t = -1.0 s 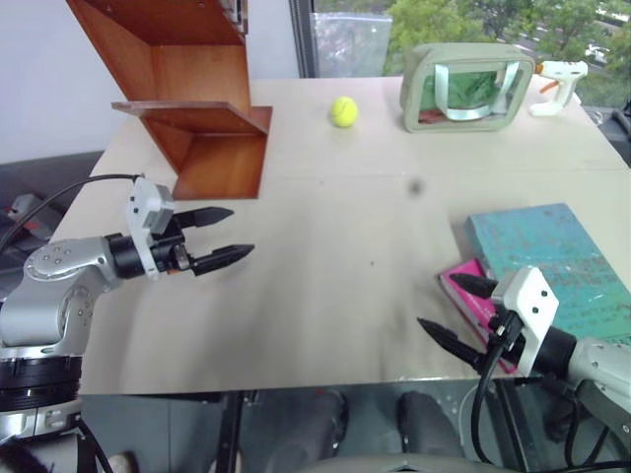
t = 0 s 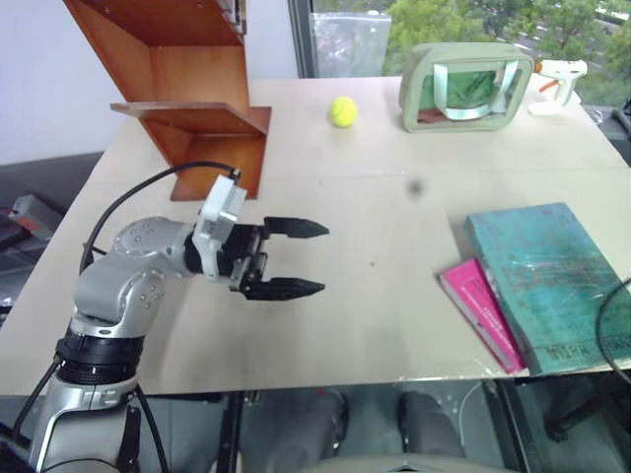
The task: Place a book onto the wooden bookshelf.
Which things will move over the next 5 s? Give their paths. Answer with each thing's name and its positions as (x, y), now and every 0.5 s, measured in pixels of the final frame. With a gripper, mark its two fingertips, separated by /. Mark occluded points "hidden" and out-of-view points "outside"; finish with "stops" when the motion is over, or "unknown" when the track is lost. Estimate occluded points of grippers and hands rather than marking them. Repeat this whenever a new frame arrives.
teal book: (551, 284) (529, 285) (502, 286) (486, 286) (455, 278) (427, 273) (418, 272) (407, 272) (399, 273) stops
pink book: (522, 289) (499, 292) (472, 296) (459, 293) (436, 286) (419, 284) stops
left gripper: (329, 232)/(325, 287) (324, 236)/(321, 290) (315, 240)/(313, 292) (307, 244)/(304, 297) (303, 242)/(301, 294) (300, 239)/(302, 288) (292, 237)/(298, 281) (292, 245)/(297, 279) (294, 257)/(300, 275) (329, 266)/(339, 260) (342, 265)/(353, 252)
right gripper: outside outside (563, 283)/(567, 292) (568, 297)/(570, 303) (532, 290)/(532, 299) (514, 288)/(516, 294) (483, 264)/(485, 270) (473, 254)/(463, 274) (481, 243)/(452, 285) (456, 250)/(425, 302) (463, 250)/(428, 302)

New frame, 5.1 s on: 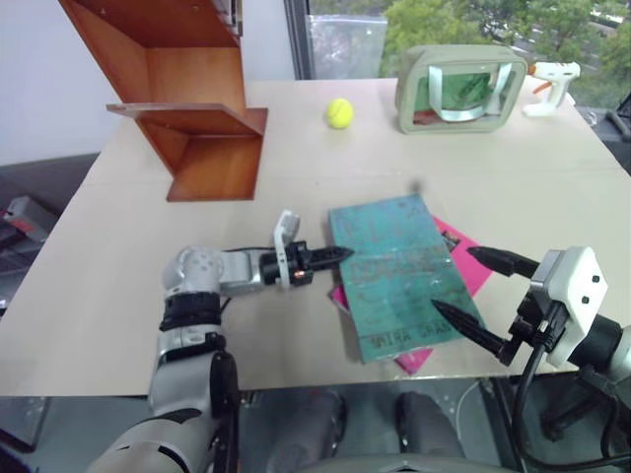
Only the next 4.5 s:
teal book: (398, 271) (385, 264) (382, 263) (369, 250) (346, 159) (301, 51) (179, 67) (169, 82) (174, 89) (182, 94)
left gripper: (343, 264)/(354, 251) (348, 252)/(355, 244) (353, 251)/(359, 243) (341, 241)/(347, 233) (319, 165)/(327, 150) (282, 72)/(291, 48) (197, 79)/(200, 47) (192, 93)/(197, 59) (198, 109)/(188, 56) (211, 111)/(181, 37)
right gripper: (466, 249)/(431, 301) (467, 249)/(431, 299) (466, 251)/(429, 301) (465, 244)/(428, 300) (488, 184)/(448, 247) (516, 106)/(471, 175) (501, 87)/(457, 159) (489, 76)/(445, 147) (490, 32)/(443, 100) (481, 0)/(440, 62)

